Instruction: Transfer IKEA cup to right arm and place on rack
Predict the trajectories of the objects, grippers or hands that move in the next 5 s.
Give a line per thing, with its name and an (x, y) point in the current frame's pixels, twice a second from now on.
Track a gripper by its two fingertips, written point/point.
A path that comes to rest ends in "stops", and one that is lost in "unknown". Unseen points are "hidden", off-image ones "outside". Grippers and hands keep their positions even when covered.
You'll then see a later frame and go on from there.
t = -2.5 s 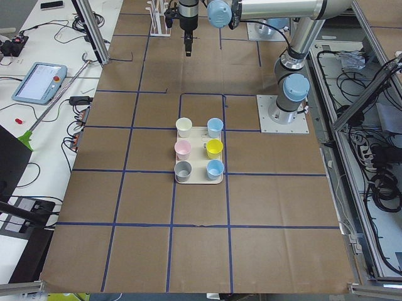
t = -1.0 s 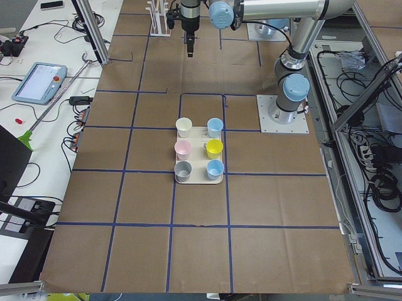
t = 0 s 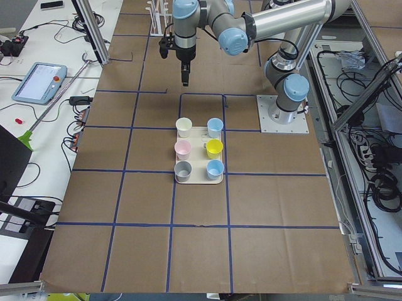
cream white cup: (184, 127) (184, 127) (184, 127) (184, 127) (184, 127) (184, 127) (182, 126) (178, 117) (173, 87) (169, 57) (163, 31)
robot's left gripper: (186, 86)/(187, 72) (188, 101)/(188, 85) (183, 113)/(184, 98) (187, 122)/(188, 108) (189, 126)/(189, 112) (188, 126)/(189, 113) (184, 122)/(185, 120) (178, 114)/(178, 114) (171, 84)/(171, 84) (171, 51)/(171, 50) (166, 22)/(166, 21)
robot's right gripper: outside outside outside outside outside outside outside outside (171, 2)/(178, 5) (181, 4)/(188, 12) (189, 3)/(197, 14)

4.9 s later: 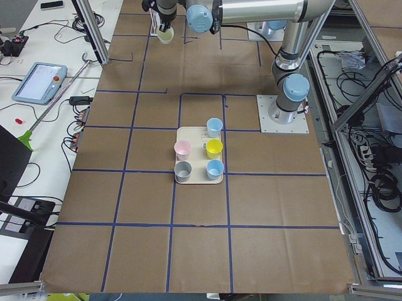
cream white cup: (165, 35) (159, 22) (170, 21) (178, 20) (183, 18) stops
robot's left gripper: (168, 27)/(168, 27) (163, 17)/(163, 17) (175, 19)/(176, 19) (188, 14)/(188, 14) (192, 14)/(193, 14) (193, 14)/(193, 14) (193, 14)/(193, 14) (192, 14)/(193, 14) (192, 14)/(193, 14) (191, 15)/(193, 13) (185, 21)/(198, 10)
robot's right gripper: (188, 5)/(196, 15) outside/(195, 7) outside/(195, 5) outside/(195, 10) (186, 2)/(195, 15) (183, 7)/(193, 20) (180, 11)/(190, 23) (177, 12)/(187, 24) stops

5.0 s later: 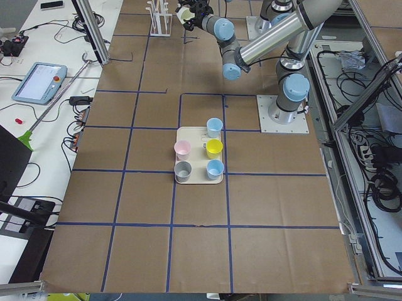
cream white cup: (186, 16) (174, 10) (163, 4) (155, 1) hidden (148, 0) (148, 1) (149, 1) (150, 2) (149, 2) (149, 5)
robot's left gripper: (185, 21)/(198, 10) (175, 31)/(187, 18) (166, 51)/(174, 35) (168, 69)/(169, 54) (183, 59)/(183, 46) (194, 51)/(193, 38) (196, 56)/(196, 43) (209, 79)/(209, 64) (220, 103)/(219, 88) (218, 113)/(217, 98) (217, 123)/(216, 110)
robot's right gripper: (177, 14)/(185, 23) (170, 10)/(176, 18) (156, 3)/(160, 8) outside outside outside outside stops

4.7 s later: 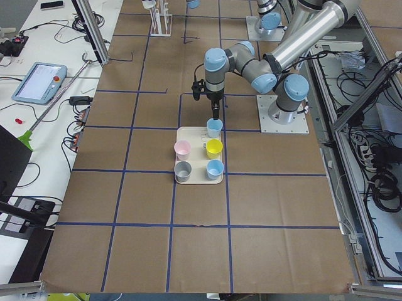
cream white cup: (149, 2) (149, 7) (149, 13) stops
light blue cup: (215, 127) (215, 127) (215, 127) (211, 127) (207, 127) (191, 100) (174, 69) (167, 45) (160, 21) (165, 24) (169, 27)
robot's left gripper: (216, 119)/(215, 105) (217, 126)/(216, 112) (215, 128)/(215, 115) (214, 124)/(214, 121) (208, 122)/(208, 121) (192, 98)/(192, 98) (178, 62)/(178, 61) (169, 29)/(169, 28) (164, 17)/(165, 16) (173, 22)/(173, 22) (177, 27)/(178, 27)
robot's right gripper: outside (143, 3)/outside (144, 5)/outside outside outside outside outside outside outside/(181, 7) (177, 6)/(186, 19) (176, 7)/(187, 20)

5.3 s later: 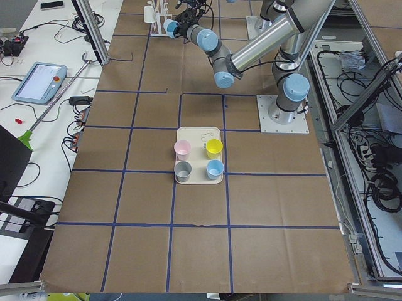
light blue cup: (172, 28) (172, 28) (173, 27) (173, 27) (173, 27) (173, 27) (173, 26) (164, 16) (152, 4) hidden hidden
robot's left gripper: (178, 25)/(178, 25) (178, 24)/(179, 24) (178, 24)/(179, 23) (178, 23)/(179, 23) (178, 23)/(179, 23) (178, 23)/(179, 23) (173, 27)/(183, 19) (166, 35)/(179, 23) (154, 49)/(165, 34) (150, 58)/(154, 43) (173, 65)/(174, 51)
robot's right gripper: (177, 11)/(188, 23) (174, 15)/(185, 28) (170, 18)/(181, 30) (166, 21)/(177, 33) (165, 22)/(176, 33) (166, 24)/(174, 33) (165, 24)/(174, 33) (160, 19)/(169, 28) outside/(152, 9) outside outside

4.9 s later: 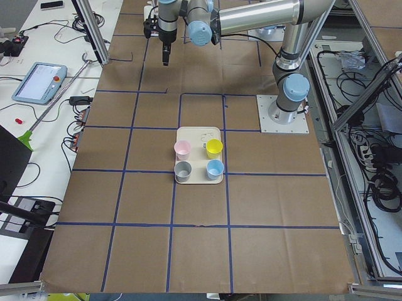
robot's left gripper: (165, 65)/(167, 51) (187, 60)/(186, 46) (189, 57)/(187, 44) stops

